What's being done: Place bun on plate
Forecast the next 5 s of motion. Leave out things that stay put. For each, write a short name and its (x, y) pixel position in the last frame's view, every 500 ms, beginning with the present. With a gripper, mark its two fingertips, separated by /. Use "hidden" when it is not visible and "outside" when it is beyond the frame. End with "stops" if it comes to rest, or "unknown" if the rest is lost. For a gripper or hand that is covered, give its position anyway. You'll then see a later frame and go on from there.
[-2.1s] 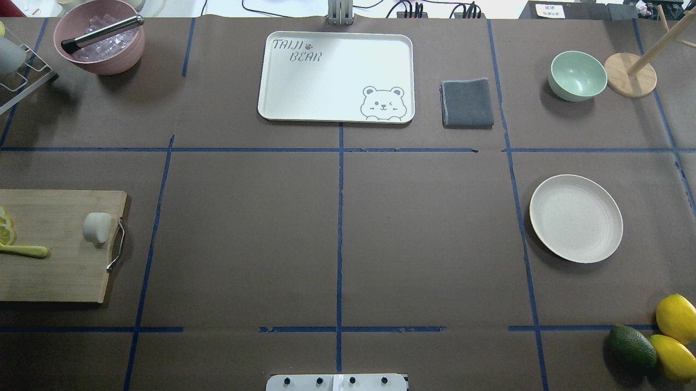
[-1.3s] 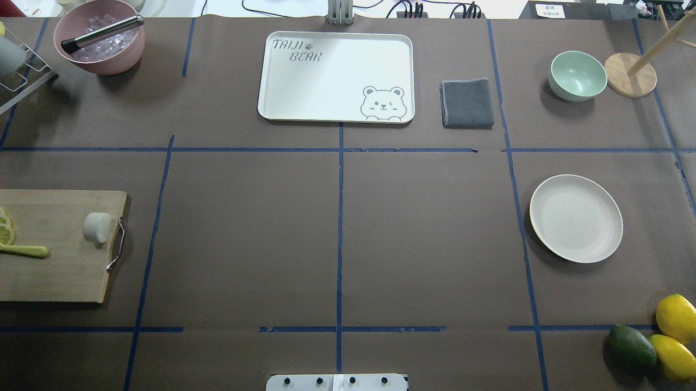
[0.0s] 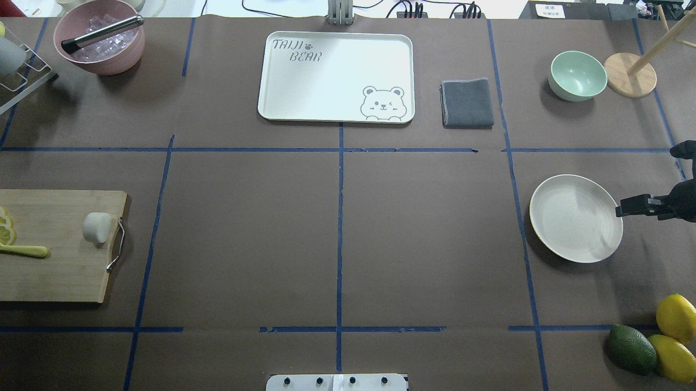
round white plate: (575, 218) (575, 218) (575, 218) (567, 216) (560, 214) (514, 198) (428, 174) (354, 197) (336, 211) stops
robot's right gripper: (618, 213)/(656, 215) (601, 223)/(638, 226) (598, 224)/(631, 226) (606, 225)/(620, 226) (608, 221)/(610, 221) (569, 192)/(571, 192) (468, 181)/(470, 181) (394, 207)/(396, 207) (376, 222)/(377, 222) (377, 217)/(383, 219) (370, 198)/(404, 209)

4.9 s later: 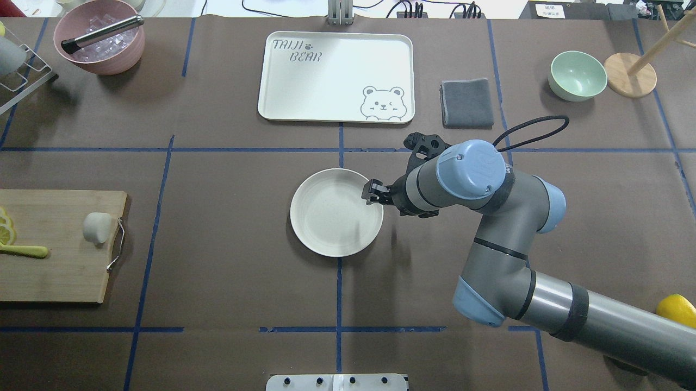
robot's left gripper: outside outside outside/(33, 162) (53, 192)/(96, 189) (75, 217)/(116, 215) (69, 227)/(110, 225) (69, 231)/(110, 229) (75, 230)/(112, 229) (84, 231)/(106, 230) (90, 231)/(99, 230) (82, 233)/(87, 232)
robot's right gripper: (371, 202)/(399, 211) (393, 180)/(434, 189) (470, 144)/(516, 143) (576, 128)/(621, 121) (632, 132)/(676, 124) (638, 132)/(681, 125) (639, 133)/(682, 125) (640, 133)/(683, 126) (640, 134)/(683, 126) (641, 134)/(684, 127) (653, 129)/outside

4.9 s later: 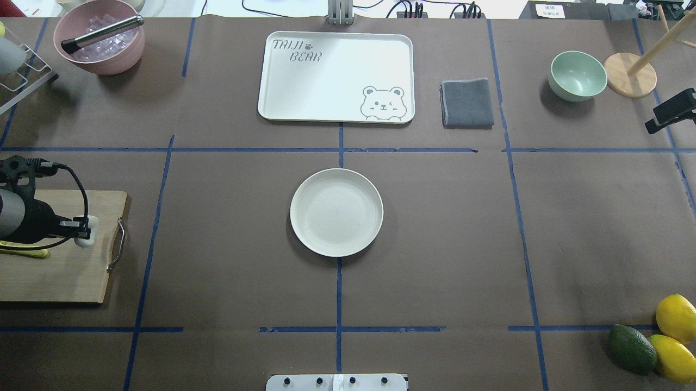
white bun: (86, 230) (126, 204) (224, 198) (315, 203) (333, 213) stops
robot's left gripper: (84, 233)/(88, 233) (112, 211)/(117, 210) (220, 194)/(225, 193) (316, 204)/(321, 203) (337, 215)/(342, 214) (332, 219)/(347, 216) (323, 220)/(355, 214) (300, 195)/(342, 191) (186, 153)/(231, 157) (47, 116)/(91, 127) outside
robot's right gripper: (649, 130)/(693, 124) outside outside outside outside outside outside outside outside outside outside

